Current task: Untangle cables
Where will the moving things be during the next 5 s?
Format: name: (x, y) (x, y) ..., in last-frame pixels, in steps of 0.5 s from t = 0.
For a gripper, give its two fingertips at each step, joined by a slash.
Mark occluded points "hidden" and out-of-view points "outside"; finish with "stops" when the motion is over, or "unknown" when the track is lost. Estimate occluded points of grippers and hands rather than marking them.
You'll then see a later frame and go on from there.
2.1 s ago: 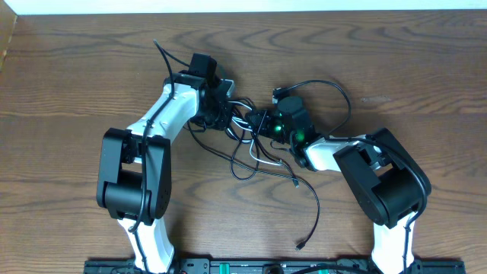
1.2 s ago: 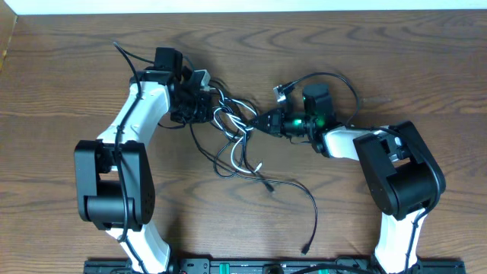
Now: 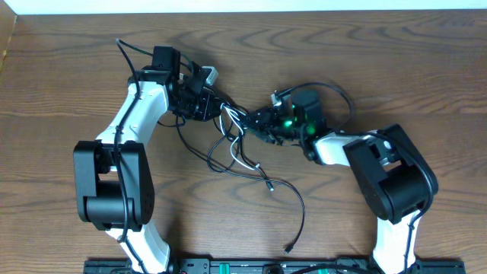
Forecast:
white cable: (234, 132) (233, 132) (235, 132) (240, 129) (243, 135) (243, 136) (236, 133) (228, 130) (229, 131) (239, 138) (239, 139)
long black cable: (235, 156) (235, 156) (236, 157) (237, 155) (237, 158) (236, 159) (230, 158) (223, 156) (223, 157) (233, 163) (233, 163)
robot's left gripper: (219, 112)/(220, 112) (216, 112)/(217, 113) (221, 113)/(222, 113) (223, 113)/(224, 113) (219, 117)/(220, 117) (215, 122)/(230, 126) (232, 126)/(241, 130) (208, 117)/(209, 117) (214, 116)/(215, 116) (225, 118)/(226, 118) (226, 120)/(227, 120)
robot's right gripper: (241, 120)/(246, 128) (240, 118)/(246, 128) (242, 115)/(246, 125) (250, 115)/(250, 115) (256, 129)/(256, 129) (261, 130)/(261, 130) (262, 128)/(262, 128) (283, 135)/(283, 135) (286, 112)/(307, 113) (251, 110)/(259, 102) (242, 112)/(250, 102)

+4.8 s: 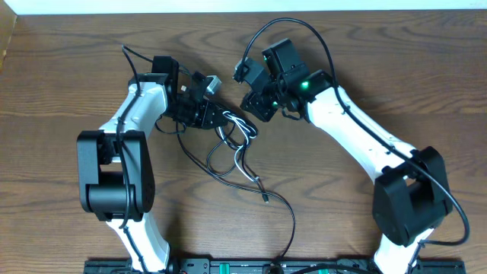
white cable: (240, 139) (238, 139) (237, 137) (235, 135) (235, 136) (225, 134) (228, 135) (232, 135) (235, 137) (228, 136) (227, 135)
short black cable: (234, 149) (234, 148) (233, 147) (232, 144) (231, 146) (224, 142) (227, 142) (230, 142) (231, 143) (226, 143) (225, 142)
robot's left gripper: (226, 121)/(227, 122) (223, 122)/(224, 122) (220, 122)/(221, 121) (217, 122)/(218, 122) (216, 122)/(217, 122) (211, 120)/(212, 120) (214, 120)/(215, 120) (221, 119)/(222, 119) (221, 120)/(221, 120) (220, 121)/(221, 121) (216, 120)/(217, 120)
robot's right gripper: (243, 106)/(250, 96) (235, 117)/(246, 103) (227, 121)/(232, 112) (226, 114)/(227, 113) (228, 117)/(228, 117) (241, 106)/(241, 106) (233, 116)/(239, 107) (225, 119)/(233, 108) (230, 115)/(230, 115) (233, 120)/(233, 120) (238, 116)/(239, 111)

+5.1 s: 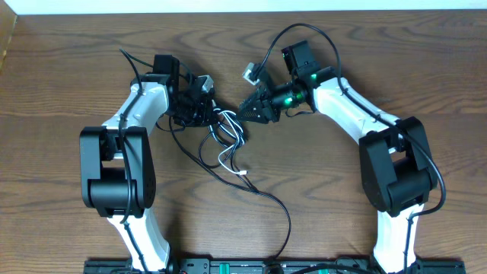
robot's right gripper: (237, 116)/(240, 109) (225, 122)/(235, 105) (229, 113)/(229, 113) (234, 117)/(234, 117) (232, 123)/(234, 120) (230, 117)/(230, 117) (231, 112)/(231, 112) (239, 109)/(245, 100) (225, 113)/(236, 100) (232, 108)/(232, 108) (231, 109)/(231, 109)

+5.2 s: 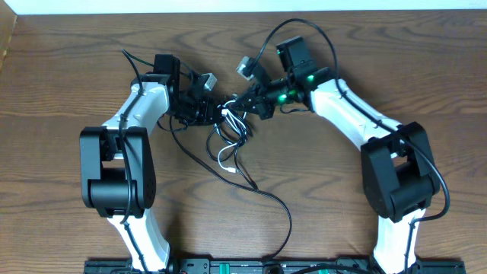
robot's right gripper: (234, 105)/(234, 105) (254, 90)/(254, 90) (235, 106)/(247, 91) (228, 110)/(241, 95) (234, 112)/(241, 103) (236, 111)/(241, 104) (238, 110)/(238, 110) (233, 110)/(233, 110) (244, 98)/(244, 98) (240, 97)/(246, 88) (232, 109)/(241, 95)

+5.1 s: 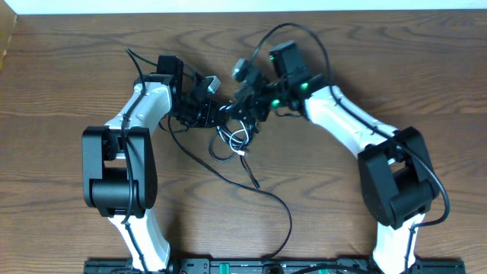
white cable: (237, 129) (237, 131) (238, 131) (239, 126) (239, 122) (239, 119) (239, 117) (239, 115) (241, 114) stops
long black cable: (230, 161) (229, 162) (230, 163) (230, 162) (229, 161) (228, 160) (227, 159) (227, 157) (226, 155) stops
short black cable: (235, 135) (232, 137) (232, 137) (233, 135) (235, 131) (236, 127) (237, 123) (238, 118) (241, 113) (244, 109) (245, 107)
robot's left gripper: (224, 121)/(225, 121) (225, 121)/(226, 121) (225, 121)/(226, 121) (224, 121)/(225, 121) (224, 120)/(225, 120) (223, 121)/(224, 121) (218, 121)/(219, 121) (206, 123)/(208, 123) (185, 126)/(186, 126) (185, 124)/(186, 123) (200, 118)/(201, 118)
robot's right gripper: (227, 114)/(235, 98) (232, 110)/(233, 108) (233, 111)/(233, 111) (236, 106)/(236, 106) (256, 93)/(256, 93) (268, 85)/(268, 85) (280, 90)/(280, 90) (296, 90)/(296, 90) (328, 85)/(328, 85) (342, 74)/(342, 74) (311, 72)/(323, 72)

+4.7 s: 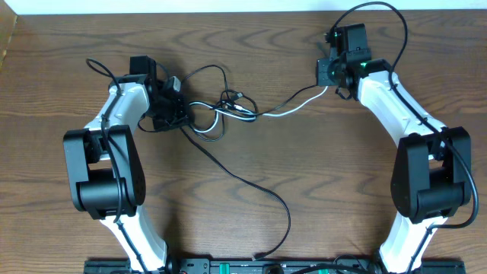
white cable: (243, 113) (240, 109) (240, 109) (240, 109) (241, 106) (245, 103) (248, 104) (248, 113) (248, 115) stops
long black cable: (226, 151) (228, 151) (228, 151) (228, 151) (228, 150) (233, 149) (241, 147) stops
robot's right gripper: (325, 69)/(325, 69) (301, 73)/(318, 72) (271, 91)/(295, 99) (254, 107)/(284, 117) (279, 100)/(279, 100) (310, 69)/(310, 69) (329, 69)/(330, 69) (317, 69)/(343, 82) (267, 100)/(293, 92) (243, 121)/(267, 104) (241, 123)/(263, 104)

